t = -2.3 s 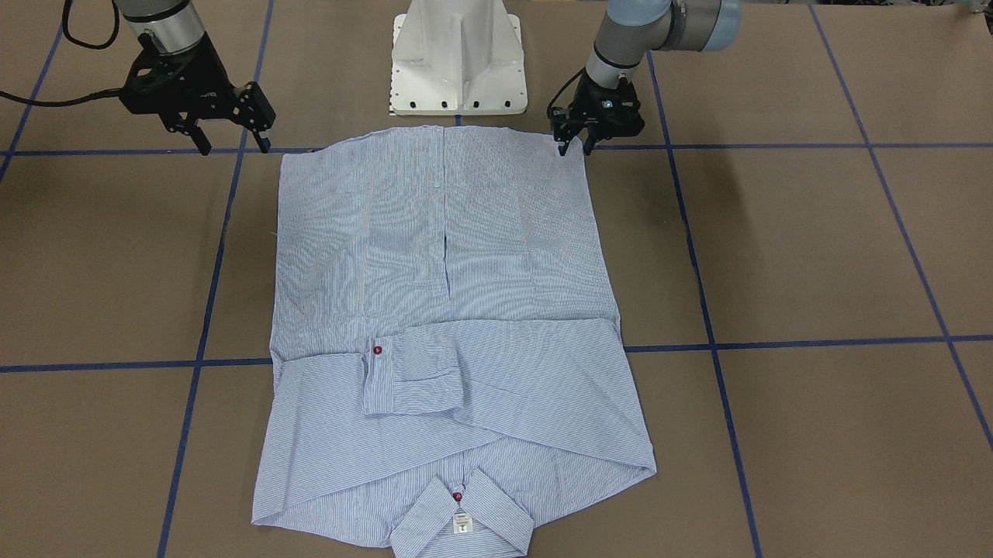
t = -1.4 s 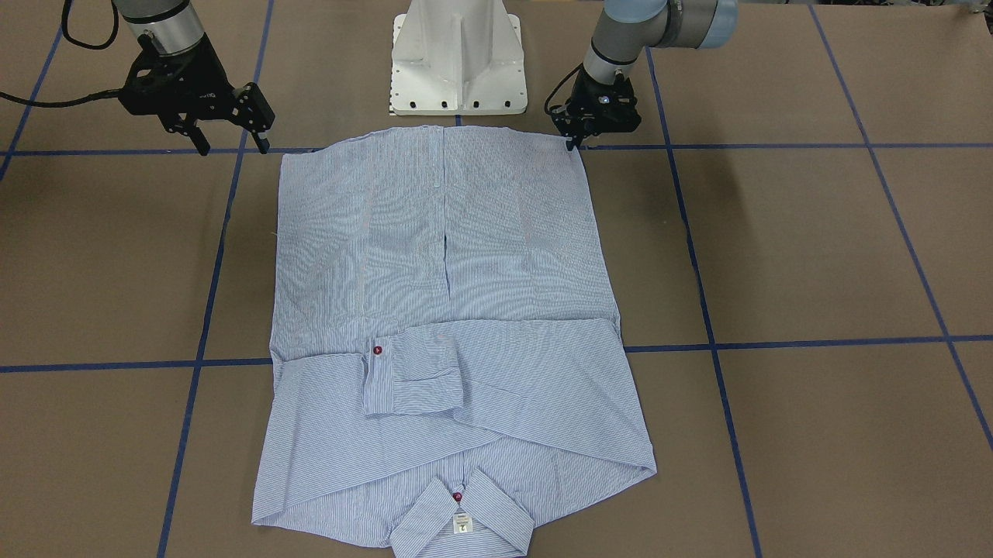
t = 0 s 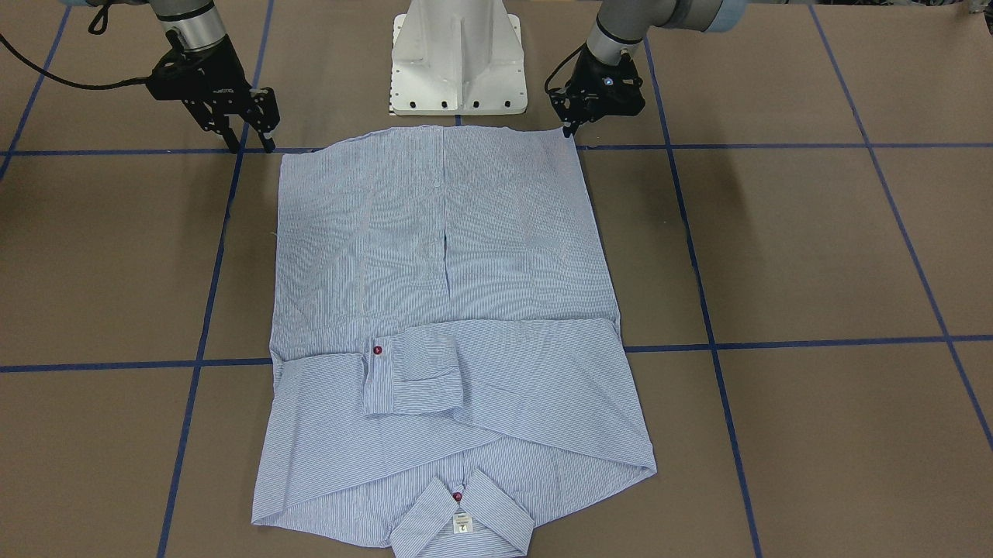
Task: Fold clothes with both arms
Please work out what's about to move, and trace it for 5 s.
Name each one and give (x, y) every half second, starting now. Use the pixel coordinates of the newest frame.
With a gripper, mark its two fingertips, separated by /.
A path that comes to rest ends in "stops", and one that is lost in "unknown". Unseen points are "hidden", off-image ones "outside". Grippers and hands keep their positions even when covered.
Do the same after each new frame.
robot's right gripper: (274, 151)/(234, 152) (288, 161)/(262, 162) (288, 163)/(266, 164) (292, 161)/(273, 162) (293, 164)/(278, 164) (296, 162)/(296, 162) (293, 163)/(293, 163) (300, 164)/(278, 165) (300, 167)/(279, 167) (298, 168)/(284, 168) (296, 163)/(295, 163)

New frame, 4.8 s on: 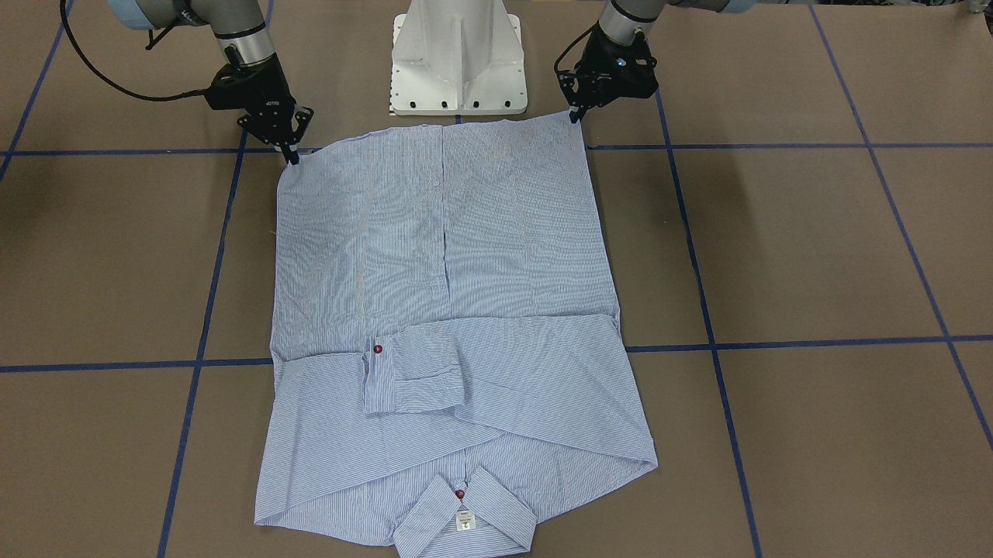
light blue striped shirt: (450, 333) (457, 310) (461, 287) (461, 266) (462, 253) (468, 281) (475, 310) stops
robot's left gripper: (574, 121)/(574, 121) (572, 112)/(572, 112) (575, 33)/(574, 33) (583, 12)/(583, 12) (594, 106)/(594, 106) (640, 171)/(640, 171) (661, 247)/(661, 247) (651, 311)/(650, 311) (651, 342)/(643, 343) (662, 323)/(613, 323) (678, 263)/(626, 255)
robot's right gripper: (294, 165)/(293, 165) (300, 153)/(300, 153) (297, 82)/(296, 82) (276, 28)/(275, 28) (291, 122)/(290, 122) (279, 189)/(278, 189) (274, 248)/(274, 248) (299, 322)/(298, 322) (305, 363)/(304, 363) (329, 367)/(276, 361) (327, 341)/(262, 338)

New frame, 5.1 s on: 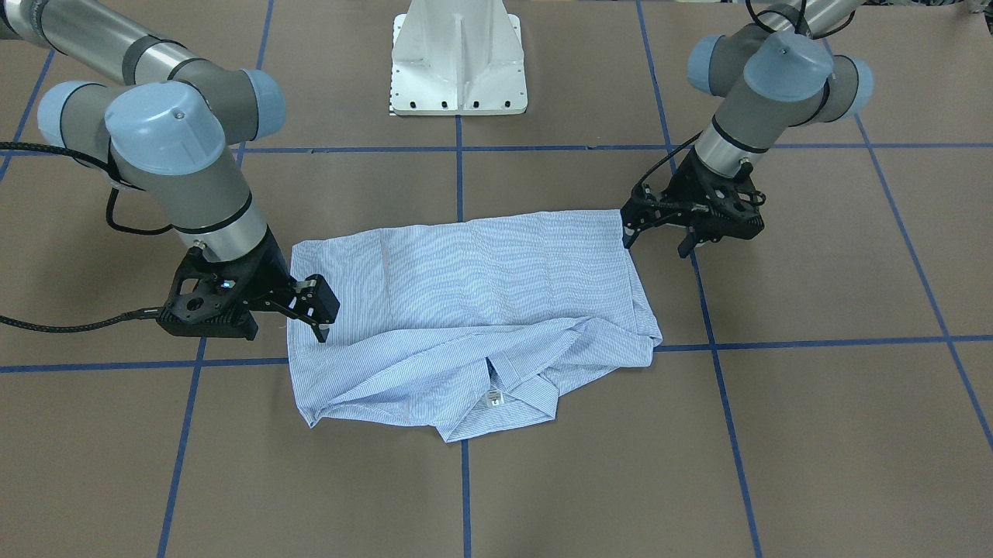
light blue striped shirt: (472, 316) (472, 316) (472, 316) (472, 316) (472, 316) (492, 316) (512, 336) (529, 373) (537, 388) stops
robot's left gripper: (677, 256)/(626, 247) (646, 218)/(602, 208) (621, 219)/(587, 211) (620, 224)/(588, 217) (606, 220)/(596, 218) (629, 224)/(628, 224) (675, 310)/(675, 310) (692, 432)/(692, 432) (733, 466)/(700, 461) (775, 413)/(711, 397) (769, 398)/(706, 384)
robot's right gripper: (322, 338)/(256, 336) (272, 327)/(204, 331) (267, 326)/(199, 331) (267, 326)/(199, 331) (267, 326)/(199, 331) (269, 326)/(201, 330) (272, 325)/(204, 330) (273, 325)/(205, 329) (289, 322)/(223, 326) (368, 331)/(306, 328) (441, 320)/(380, 320)

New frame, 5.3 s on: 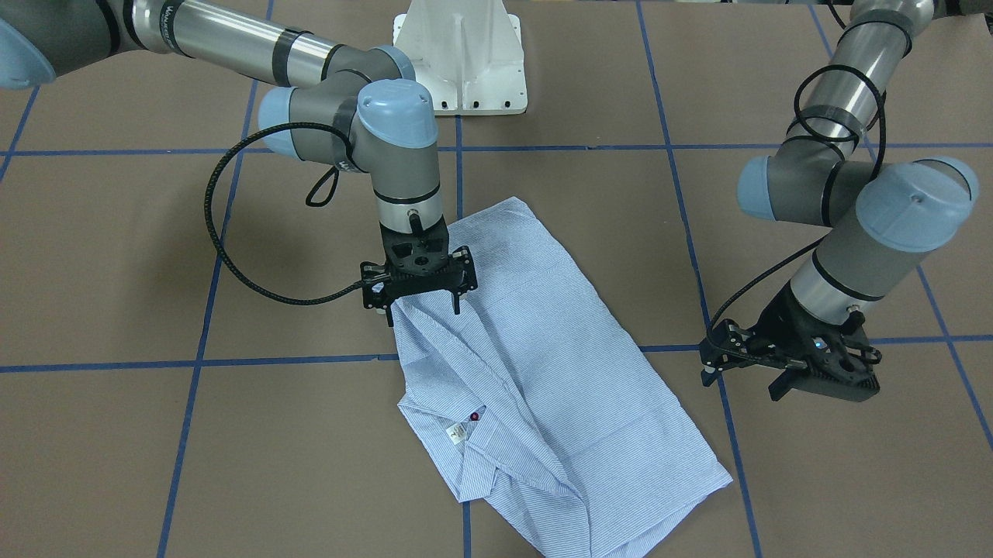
robot's left gripper: (768, 395)/(706, 381) (768, 389)/(707, 375) (768, 389)/(707, 375) (768, 388)/(706, 374) (766, 387)/(704, 372) (760, 379)/(698, 364) (758, 370)/(697, 356) stops
robot's right gripper: (452, 313)/(392, 324) (452, 313)/(401, 331) (442, 320)/(399, 337) (404, 364)/(360, 379) (341, 422)/(288, 441) (401, 367)/(337, 378) (441, 299)/(389, 285) (437, 287)/(398, 268) (431, 295)/(395, 275) (428, 297)/(394, 277) (425, 294)/(405, 283)

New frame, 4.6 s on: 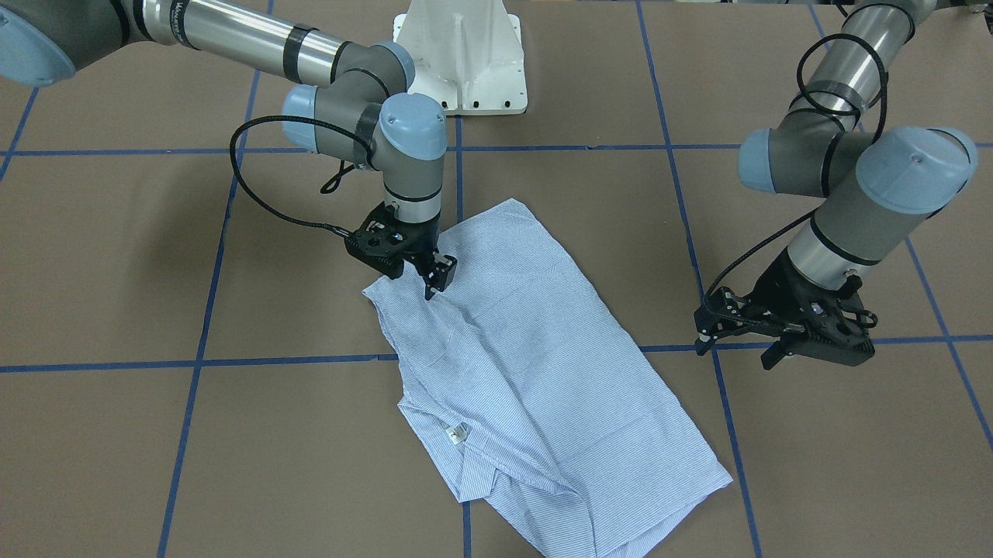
robot's right gripper: (428, 297)/(395, 278) (424, 292)/(413, 285) (417, 286)/(417, 285) (410, 289)/(378, 272) (414, 282)/(382, 266) (420, 277)/(389, 262) (418, 280)/(395, 268) (415, 279)/(402, 272) (412, 276)/(412, 276) (406, 266)/(405, 266) (429, 213)/(428, 213)

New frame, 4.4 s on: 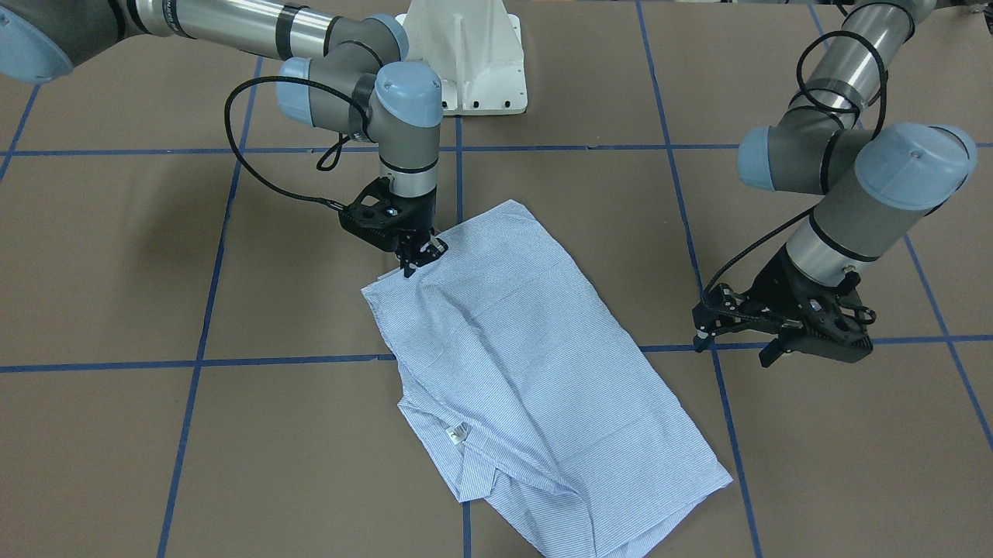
light blue striped shirt: (538, 389) (533, 378) (527, 368) stops
robot's left gripper: (758, 361)/(698, 347) (752, 352)/(692, 335) (747, 348)/(688, 331) (719, 332)/(661, 315) (650, 254)/(599, 240) (607, 199)/(563, 197) (584, 184)/(545, 189) (573, 178)/(534, 184) (565, 176)/(530, 182) (553, 182)/(527, 185) (551, 184)/(529, 187)
robot's right gripper: (407, 274)/(407, 274) (421, 224)/(420, 223) (441, 198)/(441, 198) (442, 210)/(413, 201) (416, 230)/(358, 219) (380, 241)/(322, 240) (372, 243)/(315, 243) stops

